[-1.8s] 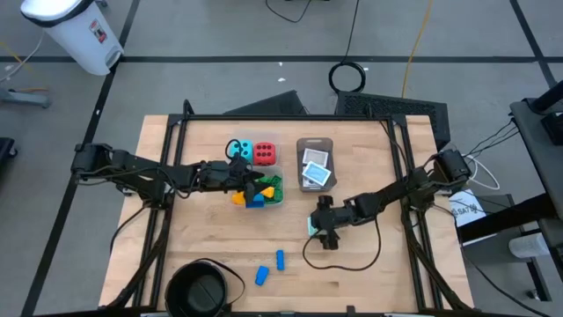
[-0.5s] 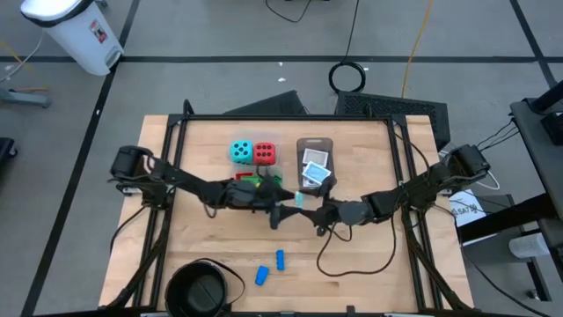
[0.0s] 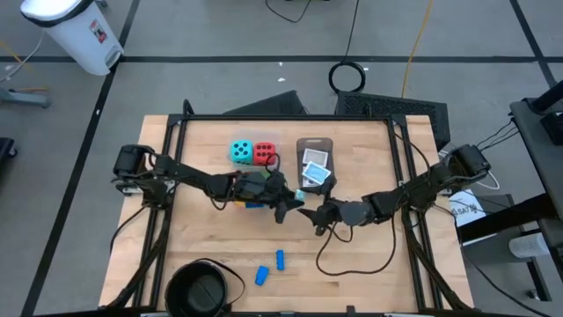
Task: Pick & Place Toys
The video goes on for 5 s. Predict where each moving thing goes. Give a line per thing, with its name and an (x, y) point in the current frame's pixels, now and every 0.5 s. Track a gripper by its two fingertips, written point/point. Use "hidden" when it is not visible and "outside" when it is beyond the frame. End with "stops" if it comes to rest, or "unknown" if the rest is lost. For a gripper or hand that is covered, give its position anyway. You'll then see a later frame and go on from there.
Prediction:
light turquoise toy block: (299, 196) (268, 183) (260, 183) stops
blue curved toy block: (261, 276) (261, 276) (261, 276) (261, 276) (262, 276) (265, 264) (264, 248) (262, 243) (264, 239) hidden (246, 228)
robot's left gripper: (303, 198)/(304, 203) (268, 182)/(269, 183) (263, 180)/(271, 190) (266, 235)/(263, 255) (269, 269)/(265, 287) (268, 257)/(266, 273) (273, 234)/(272, 252) (266, 237)/(272, 251) (260, 233)/(267, 246) (250, 225)/(258, 240) (235, 234)/(248, 241)

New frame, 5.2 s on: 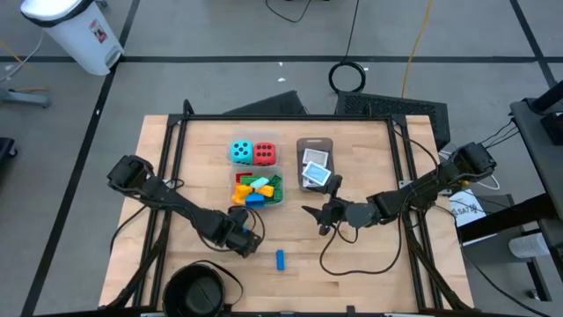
blue curved toy block: (246, 228) (251, 206) hidden hidden hidden hidden (245, 181) stops
blue rectangular toy block: (280, 260) (280, 260) (280, 260) (280, 260) (280, 260) (280, 260) (279, 261) (279, 261) (282, 252) (281, 239) (281, 239)
robot's left gripper: (236, 231)/(249, 237) (248, 230)/(254, 235) (238, 182)/(243, 187) (236, 173)/(249, 184) (249, 185)/(258, 199) (256, 202)/(263, 217) (256, 202)/(263, 217) (256, 202)/(263, 217) (257, 200)/(263, 215) (257, 191)/(262, 207) (257, 188)/(263, 204)
robot's right gripper: (303, 205)/(306, 189) (303, 205)/(306, 189) (304, 209)/(307, 193) (304, 210)/(307, 194) (303, 231)/(303, 213) (290, 265)/(281, 251) (285, 265)/(274, 255) (283, 258)/(281, 256) (284, 249)/(284, 249) (285, 228)/(284, 227) (285, 244)/(278, 230)

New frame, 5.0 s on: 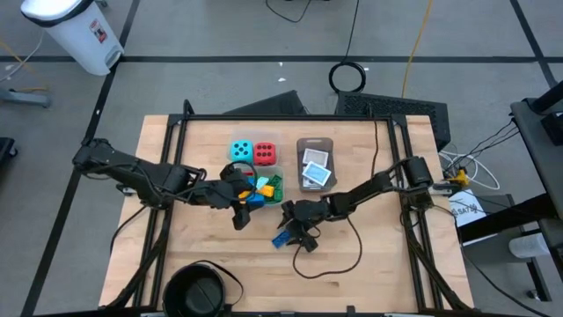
blue rectangular toy block: (281, 239) (280, 236) (272, 185) (272, 180) stops
robot's left gripper: (257, 188)/(263, 204) (258, 186)/(263, 202) (259, 186)/(263, 202) (262, 185)/(266, 202) (211, 158)/(212, 177) (215, 163)/(219, 178) stops
robot's right gripper: (285, 244)/(278, 230) (282, 239)/(279, 233) (274, 189)/(274, 182) (276, 188)/(278, 168) (337, 191)/(337, 167) (355, 188)/(354, 168) (356, 195)/(352, 174) (352, 190)/(352, 170) (349, 193)/(350, 174) stops

